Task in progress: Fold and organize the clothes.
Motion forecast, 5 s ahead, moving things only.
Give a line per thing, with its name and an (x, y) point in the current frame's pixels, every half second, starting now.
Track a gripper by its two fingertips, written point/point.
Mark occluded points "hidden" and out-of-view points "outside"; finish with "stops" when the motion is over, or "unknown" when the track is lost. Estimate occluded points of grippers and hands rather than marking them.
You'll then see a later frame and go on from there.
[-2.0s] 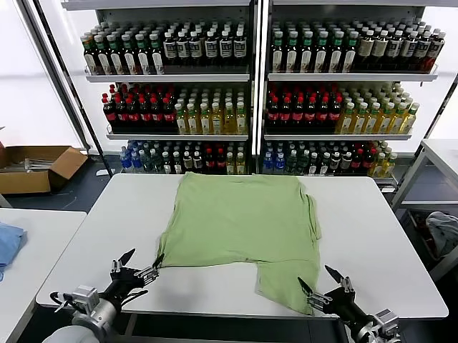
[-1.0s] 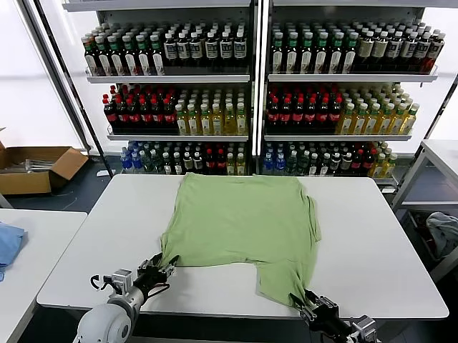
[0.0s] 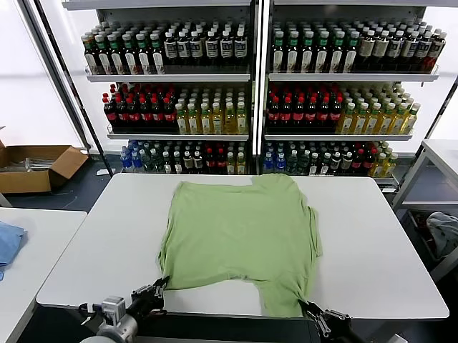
green polo shirt: (243, 239) (242, 239) (241, 233) (240, 225) (238, 223) (238, 224) (238, 224) (240, 229) (237, 249) (235, 260) (235, 260)
robot's left gripper: (166, 279)/(167, 279) (159, 272)/(161, 273) (166, 250)/(168, 250) (166, 229)/(168, 229) (146, 233)/(162, 234) (146, 246)/(170, 248) (155, 250)/(166, 251) (160, 261)/(162, 261) (145, 283)/(147, 283) (119, 280)/(133, 281) (117, 256)/(144, 260)
robot's right gripper: (306, 305)/(305, 306) (314, 279)/(312, 280) (311, 235)/(310, 236) (302, 225)/(295, 228) (314, 237)/(293, 247) (310, 256)/(294, 261) (303, 261)/(300, 261) (307, 267)/(305, 268) (313, 288)/(310, 289) (333, 266)/(315, 273) (325, 224)/(303, 233)

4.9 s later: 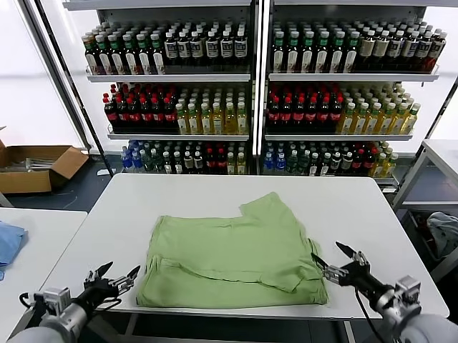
green polo shirt: (235, 260) (235, 260) (235, 260) (235, 260) (235, 260) (235, 259) (234, 257) (233, 266) (236, 271) (238, 276) (239, 277)
robot's left gripper: (114, 262)/(140, 265) (132, 235)/(156, 239) (145, 221)/(166, 224) (155, 221)/(176, 224) (166, 224)/(174, 225) (166, 217)/(168, 218) (163, 211)/(164, 212) (156, 231)/(158, 231) (148, 257)/(156, 259) (134, 265)/(160, 265) (141, 281)/(162, 278)
robot's right gripper: (330, 231)/(307, 241) (307, 204)/(287, 212) (292, 193)/(274, 201) (281, 200)/(267, 206) (274, 201)/(270, 202) (273, 194)/(272, 195) (285, 202)/(284, 202) (302, 233)/(300, 233) (329, 256)/(320, 259) (365, 257)/(341, 260) (372, 258)/(347, 260)

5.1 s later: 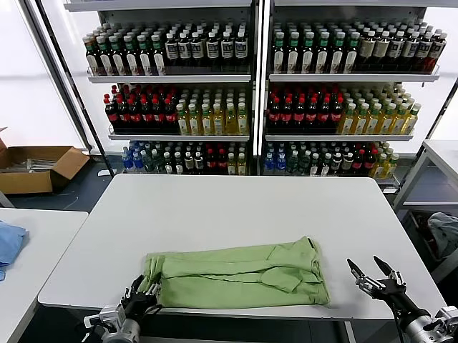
green polo shirt: (240, 277) (225, 275) (174, 266) (137, 258) (153, 261) (165, 265) (175, 267) (177, 267) (179, 267) (183, 268) (171, 267)
robot's left gripper: (143, 282)/(161, 279) (148, 276)/(151, 276) (84, 241)/(86, 241) (61, 214)/(64, 214) (139, 225)/(141, 226) (189, 252)/(191, 252) (198, 259)/(210, 263) (149, 243)/(176, 246) (133, 251)/(158, 250) (148, 259)/(163, 258) (152, 258)/(155, 258)
robot's right gripper: (373, 258)/(348, 259) (373, 256)/(348, 258) (367, 252)/(342, 254) (365, 255)/(340, 257) (361, 260)/(336, 262) (364, 260)/(338, 262) (363, 258)/(338, 261) (357, 258)/(332, 261) (360, 259)/(335, 262) (362, 257)/(336, 259) (361, 253)/(336, 256)

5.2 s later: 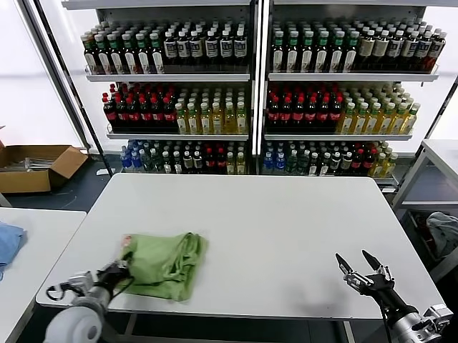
green polo shirt: (162, 266) (84, 251) (94, 248) (161, 254) (201, 257) (208, 258) (203, 258) (224, 258) (245, 258) (249, 258) (250, 258)
robot's left gripper: (130, 254)/(132, 254) (26, 231)/(30, 230) (90, 224)/(93, 223) (192, 243)/(195, 243) (227, 240)/(236, 239) (190, 225)/(213, 221) (162, 215)/(186, 208) (156, 211)/(180, 203) (156, 211)/(180, 203) (152, 214)/(177, 206) (150, 212)/(174, 204)
robot's right gripper: (361, 252)/(336, 254) (357, 251)/(332, 254) (355, 252)/(331, 254) (353, 255)/(328, 257) (330, 254)/(304, 258) (273, 255)/(249, 260) (241, 257)/(228, 261) (261, 254)/(258, 255) (287, 240)/(275, 246) (286, 244)/(263, 254) (295, 222)/(270, 230)

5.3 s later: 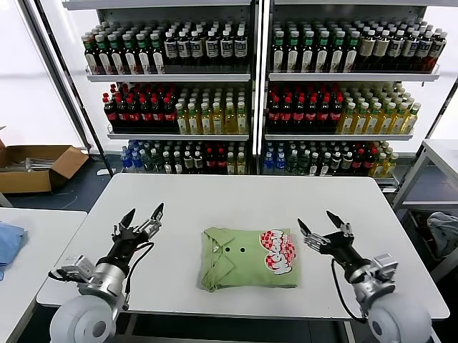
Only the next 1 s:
robot's left gripper: (138, 210)/(164, 205) (97, 213)/(130, 212) (84, 216)/(119, 217)
robot's right gripper: (324, 213)/(296, 220) (361, 227)/(331, 232) (382, 237)/(350, 241)

